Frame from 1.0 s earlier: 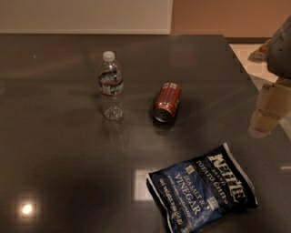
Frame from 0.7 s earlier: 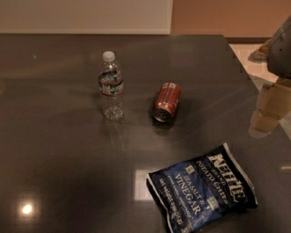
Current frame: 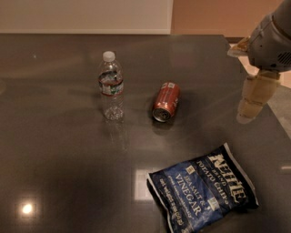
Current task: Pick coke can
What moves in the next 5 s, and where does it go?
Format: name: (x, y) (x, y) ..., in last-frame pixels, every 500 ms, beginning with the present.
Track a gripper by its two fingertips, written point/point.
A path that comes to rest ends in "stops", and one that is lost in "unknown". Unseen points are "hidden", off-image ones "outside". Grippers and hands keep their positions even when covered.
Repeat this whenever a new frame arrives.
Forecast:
red coke can: (167, 102) (167, 102) (167, 102) (167, 102) (167, 102) (167, 102) (167, 102) (167, 101) (170, 96) (171, 82) (169, 64)
robot gripper: (228, 54)/(242, 122) (204, 51)/(228, 111) (178, 51)/(213, 105) (159, 61)/(203, 106) (151, 70)/(197, 108) (148, 80)/(195, 110) (145, 91)/(192, 111) (152, 97)/(182, 109) (158, 94)/(182, 106) (157, 79)/(183, 92) (156, 56)/(184, 74)

